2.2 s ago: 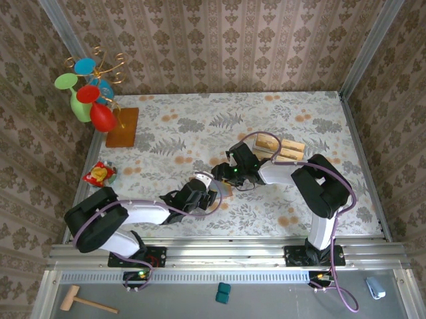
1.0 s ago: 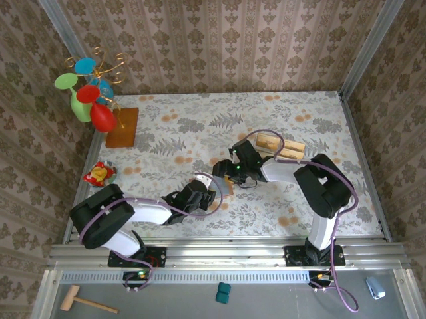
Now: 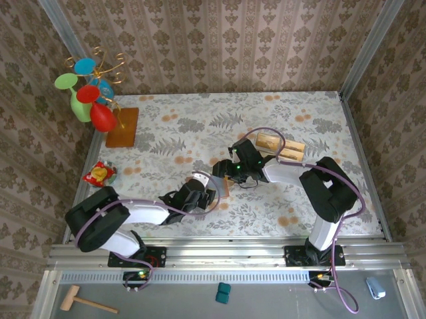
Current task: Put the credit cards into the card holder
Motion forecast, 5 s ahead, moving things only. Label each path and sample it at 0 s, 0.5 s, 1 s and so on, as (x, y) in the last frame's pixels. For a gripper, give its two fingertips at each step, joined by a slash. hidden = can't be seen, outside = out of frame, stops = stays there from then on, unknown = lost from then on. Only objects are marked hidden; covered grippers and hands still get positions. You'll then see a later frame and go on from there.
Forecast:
brown card holder with clear sleeves: (211, 189) (210, 188) (212, 185) (214, 182) stops
robot's left gripper: (200, 184)/(212, 189) (190, 182)/(199, 184) (190, 184)/(197, 185) (194, 180)/(200, 182) (194, 180)/(200, 182) (195, 180)/(201, 182) (194, 180)/(202, 182) (193, 175)/(204, 178) (200, 181)/(210, 186) stops

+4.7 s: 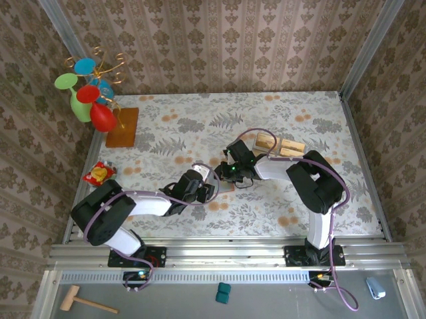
gold credit card: (264, 157) hidden hidden hidden hidden (264, 157) hidden hidden hidden hidden (262, 167)
robot's left gripper: (202, 182)/(211, 186) (202, 182)/(212, 186) (202, 182)/(211, 186) (199, 178)/(211, 183) (174, 171)/(191, 173) (167, 175)/(188, 176) (172, 177)/(193, 178) (180, 172)/(201, 173) stops
robot's right gripper: (215, 177)/(219, 178) (217, 169)/(224, 171) (217, 174)/(224, 177) (212, 176)/(219, 177) (198, 173)/(207, 174) (195, 179)/(205, 181) (195, 174)/(208, 177) (207, 163)/(219, 167) (219, 176)/(231, 179) (221, 177)/(233, 180) (225, 154)/(239, 156)

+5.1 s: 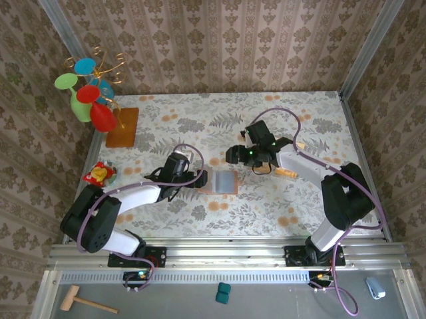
gold credit card: (262, 167) (264, 162) (265, 156) (266, 152) (266, 152) (266, 152) hidden hidden hidden hidden (261, 152)
robot's right gripper: (228, 159)/(242, 161) (236, 166)/(249, 168) (239, 147)/(252, 150) (237, 134)/(256, 137) (251, 139)/(268, 141) (256, 153)/(269, 150) (256, 149)/(269, 145) (259, 151)/(271, 147) (262, 150)/(270, 147) (258, 151)/(266, 148) (251, 149)/(260, 146)

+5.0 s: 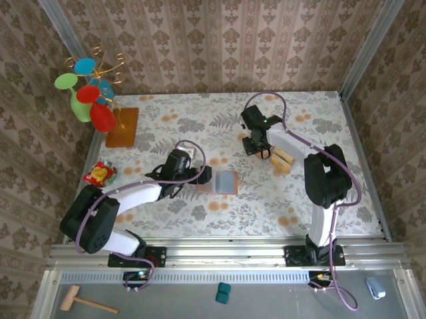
robot's right gripper: (250, 149)/(259, 146) (241, 151)/(249, 148) (249, 141)/(258, 138) (248, 122)/(256, 119) (261, 130)/(268, 126) (267, 138)/(274, 135) (275, 159)/(282, 156) (276, 159)/(283, 156) stops

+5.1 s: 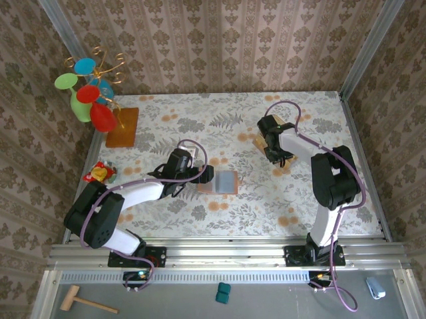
gold credit card: (262, 145) (262, 145) (262, 145) hidden hidden hidden (235, 163) (222, 174) (225, 181) (227, 181) (229, 181)
robot's left gripper: (190, 168)/(210, 170) (190, 168)/(210, 170) (190, 168)/(210, 170) (190, 169)/(210, 170) (190, 169)/(211, 170) (189, 170)/(209, 172) (184, 170)/(205, 173) (183, 171)/(204, 175) (183, 172)/(204, 176) (185, 173)/(207, 179) (184, 174)/(205, 180)
robot's right gripper: (279, 158)/(286, 156) (279, 162)/(284, 160) (279, 158)/(283, 157) (279, 158)/(280, 158) (271, 154)/(271, 154) (263, 140)/(264, 140) (231, 166)/(231, 166) (223, 172)/(223, 172) (227, 178)/(227, 178) (226, 177)/(227, 177) (232, 179)/(232, 179)

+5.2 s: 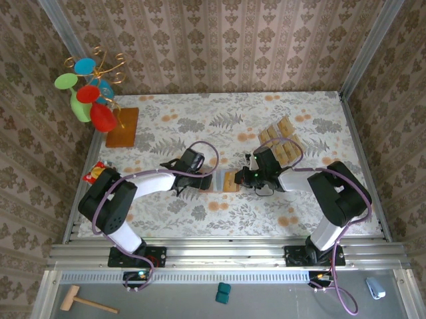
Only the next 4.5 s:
robot's right gripper: (235, 180)/(235, 180) (234, 180)/(234, 180) (234, 180)/(235, 180) (234, 180)/(234, 180) (233, 178)/(234, 178) (227, 172)/(228, 172) (226, 171)/(226, 172) (227, 174)/(227, 174) stops

